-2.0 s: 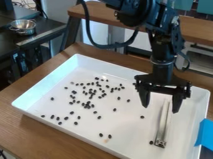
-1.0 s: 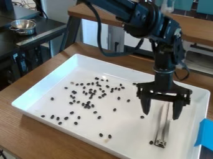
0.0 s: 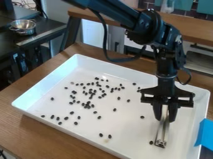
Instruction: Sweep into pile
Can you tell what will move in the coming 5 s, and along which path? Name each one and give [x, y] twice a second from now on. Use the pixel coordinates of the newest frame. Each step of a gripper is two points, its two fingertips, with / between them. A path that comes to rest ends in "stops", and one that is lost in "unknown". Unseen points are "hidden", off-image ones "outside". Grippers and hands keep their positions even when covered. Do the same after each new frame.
silver metal bar: [164, 123] [142, 113] [123, 106] [111, 104] [133, 102] [151, 106] [142, 102] [118, 96] [97, 93] [80, 90] [75, 89]
black beans: [92, 101] [91, 101] [90, 101] [90, 101] [90, 101] [90, 100] [92, 99] [91, 99] [84, 98] [76, 97] [69, 96]
black robot gripper: [159, 120]/[171, 122] [138, 110]/[149, 112] [118, 102]/[129, 103] [106, 100]/[117, 101] [128, 98]/[139, 99] [146, 103]/[157, 104] [136, 99]/[147, 99] [112, 93]/[122, 93] [92, 89]/[101, 89] [75, 87]/[84, 86] [69, 84]/[79, 83]

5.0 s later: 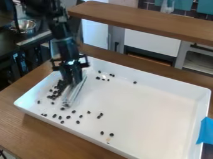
silver metal bar: [75, 89] [110, 87] [129, 107] [128, 118] [123, 124] [106, 120] [90, 114] [70, 105] [54, 91] [80, 85] [110, 89]
black beans: [69, 96] [69, 96] [69, 96] [69, 96] [68, 97] [67, 96] [66, 96] [62, 95] stops
black robot gripper: [69, 84]/[79, 83] [102, 84]/[113, 82] [120, 105]/[131, 103] [120, 115]/[131, 114] [115, 122]/[126, 121] [99, 118]/[109, 117] [84, 111]/[94, 111] [63, 101]/[73, 101] [49, 88]/[58, 87] [74, 81]/[84, 79] [104, 86]/[114, 85]

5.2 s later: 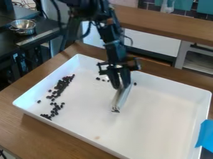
silver metal bar: [123, 91] [136, 98] [137, 97] [123, 93] [115, 87] [93, 78] [88, 77] [88, 77] [116, 81] [137, 94] [128, 92]
black beans: [61, 94] [61, 94] [61, 94] [61, 94] [63, 91] [63, 90] stops
black robot gripper: [117, 89]/[126, 88] [130, 94]/[140, 94] [131, 93]/[141, 92] [117, 90]/[126, 89] [109, 84]/[118, 82] [87, 75]/[96, 74] [81, 73]/[90, 71] [81, 74]/[90, 71] [109, 79]/[119, 76] [130, 90]/[140, 89] [122, 88]/[131, 87]

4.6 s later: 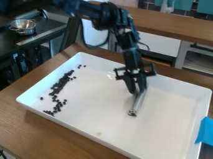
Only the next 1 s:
silver metal bar: [139, 97] [126, 91] [112, 84]
black robot gripper: [133, 93]/[143, 93] [119, 87]/[128, 85] [105, 80]/[114, 78]

